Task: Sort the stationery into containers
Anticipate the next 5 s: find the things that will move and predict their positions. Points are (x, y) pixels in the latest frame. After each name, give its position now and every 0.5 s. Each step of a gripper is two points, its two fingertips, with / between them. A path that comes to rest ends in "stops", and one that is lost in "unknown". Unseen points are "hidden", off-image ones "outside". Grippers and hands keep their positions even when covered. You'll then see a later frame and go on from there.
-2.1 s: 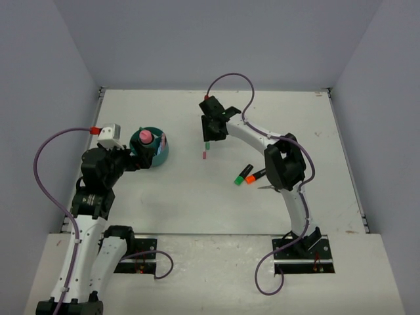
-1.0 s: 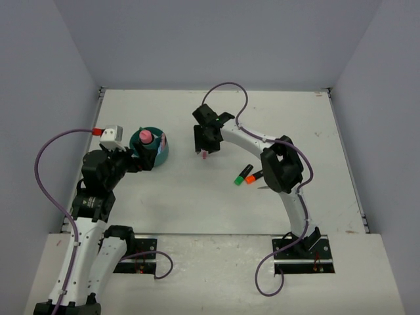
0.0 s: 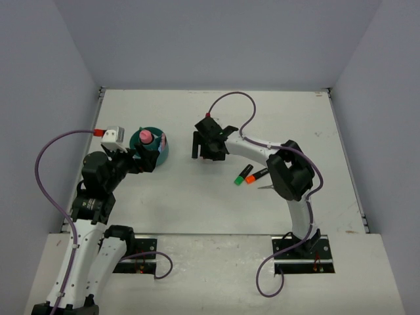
white pen with pink cap: (205, 146) hidden hidden hidden (205, 146) (205, 146) (205, 146) (206, 147) (204, 149) (196, 154) (189, 160)
robot's left gripper: (136, 150)/(158, 151) (137, 150)/(158, 151) (138, 150)/(159, 152) (138, 150)/(159, 152) (140, 150)/(161, 153) (142, 151)/(163, 154) (145, 152)/(165, 156) (145, 151)/(165, 156) (148, 151)/(167, 156) (166, 149)/(180, 154) (176, 148)/(184, 153)
robot's right gripper: (196, 158)/(213, 159) (196, 163)/(213, 165) (193, 161)/(211, 164) (193, 157)/(210, 160) (198, 156)/(208, 159) (203, 159)/(209, 160) (204, 157)/(210, 158) (206, 157)/(208, 157) (207, 163)/(209, 163) (203, 163)/(205, 162) (197, 173)/(198, 172)

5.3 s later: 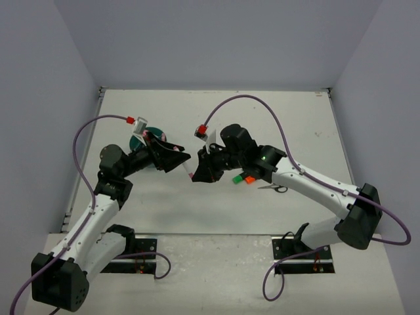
white pen with pink cap: (184, 163) (184, 155) (158, 126) (147, 117) (149, 124) (150, 130) stops
robot's left gripper: (184, 148)/(189, 154) (187, 140)/(188, 140) (151, 104)/(153, 103) (141, 107)/(143, 106) (142, 113)/(143, 112) (139, 122)/(147, 116) (124, 105)/(141, 90) (116, 129)/(135, 120) (129, 142)/(150, 136) stops
robot's right gripper: (193, 178)/(194, 177) (191, 178)/(206, 165) (219, 172)/(240, 166) (224, 179)/(244, 172) (225, 179)/(245, 173) (226, 181)/(246, 175) (227, 171)/(249, 171) (243, 140)/(258, 150) (251, 149)/(259, 155) (252, 159)/(259, 163) (255, 161)/(257, 162)

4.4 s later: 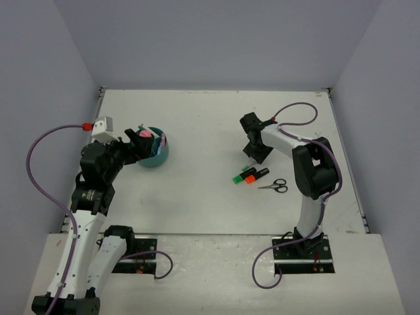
white pen with green cap: (253, 163) (254, 163) (253, 160) (224, 156) (216, 159) (213, 157) (195, 141) (156, 116) (150, 121) (151, 129) (151, 130)
robot's left gripper: (131, 143)/(152, 138) (131, 143)/(151, 139) (135, 141)/(155, 138) (178, 138)/(189, 141) (203, 139)/(209, 148) (216, 149)/(217, 150) (185, 105)/(187, 105) (145, 102)/(146, 101) (142, 113)/(143, 112) (139, 124)/(151, 117) (135, 103)/(155, 92)
robot's right gripper: (252, 157)/(259, 162) (255, 161)/(257, 162) (254, 158)/(256, 159) (224, 141)/(226, 141) (214, 158)/(215, 156) (212, 159)/(214, 158) (223, 168)/(244, 156) (234, 176)/(254, 166) (232, 178)/(252, 168) (232, 178)/(252, 168) (240, 167)/(262, 167)

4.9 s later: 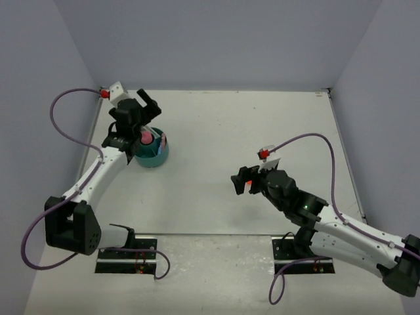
black highlighter with orange cap: (257, 176) (257, 176) (257, 176) (259, 177) (257, 177) (239, 177) (202, 183) (198, 172) (164, 149) (122, 132) (128, 135)
robot's left gripper: (136, 114)/(154, 102) (126, 121)/(148, 115) (137, 150)/(160, 150) (139, 153)/(162, 154) (140, 153)/(162, 154) (164, 153)/(180, 157) (188, 160)/(197, 166) (198, 168)/(199, 168) (164, 135)/(165, 135) (109, 126)/(110, 125) (121, 132)/(123, 131)
robot's right gripper: (232, 175)/(253, 169) (254, 172)/(274, 183) (258, 169)/(268, 176) (257, 173)/(264, 178) (255, 175)/(260, 178) (239, 170)/(245, 172) (198, 184)/(203, 180) (196, 178)/(202, 174) (199, 182)/(223, 170) (220, 185)/(243, 174) (227, 187)/(248, 176)

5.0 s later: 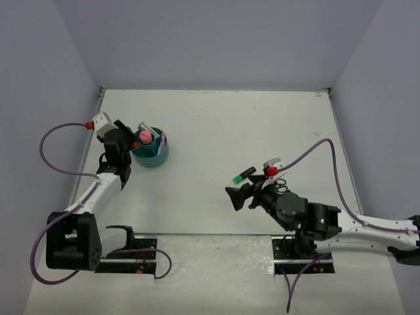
black highlighter with orange cap: (128, 135) (137, 136) (139, 136) (139, 136) (139, 136) (139, 136) (139, 136) (139, 136) hidden (139, 136) (139, 136)
black highlighter with green cap: (244, 175) (244, 175) (245, 175) (246, 175) (246, 175) (245, 175) (243, 175) (240, 177) (211, 186) (205, 187) (205, 187)
robot's left gripper: (119, 134)/(127, 128) (107, 128)/(125, 114) (100, 133)/(121, 123) (111, 142)/(133, 135) (113, 142)/(136, 136) (115, 142)/(138, 136) (116, 142)/(139, 136) (133, 142)/(153, 140) (170, 154)/(181, 157) (140, 137)/(159, 136) (135, 145)/(156, 142)
robot's right gripper: (226, 187)/(247, 176) (229, 168)/(252, 171) (228, 164)/(243, 173) (230, 175)/(240, 181) (227, 171)/(240, 181) (232, 170)/(241, 181) (237, 175)/(240, 181) (238, 176)/(240, 178) (219, 175)/(219, 175) (192, 178)/(212, 176) (201, 191)/(216, 191)

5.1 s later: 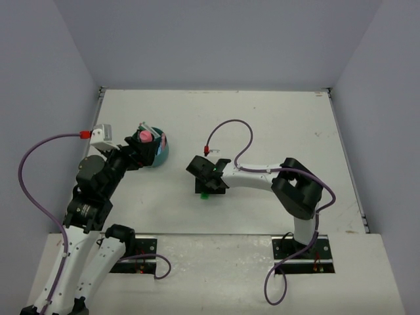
black highlighter with green cap: (205, 187) (204, 187) (202, 187) (195, 182) (171, 145) hidden hidden hidden (135, 138) stops
robot's left gripper: (135, 145)/(156, 142) (141, 149)/(161, 147) (179, 166)/(189, 167) (196, 169)/(198, 171) (168, 132)/(169, 132) (113, 125)/(115, 124) (120, 132)/(121, 131) (120, 140)/(133, 129) (104, 128)/(122, 111) (115, 141)/(139, 134) (122, 154)/(145, 151)
robot's right gripper: (202, 190)/(216, 191) (203, 188)/(209, 188) (199, 188)/(204, 186) (193, 187)/(199, 184) (202, 183)/(226, 176) (226, 187)/(250, 182) (237, 189)/(258, 185) (239, 187)/(261, 185) (241, 180)/(264, 182) (274, 175)/(283, 181) (284, 184)/(287, 189)

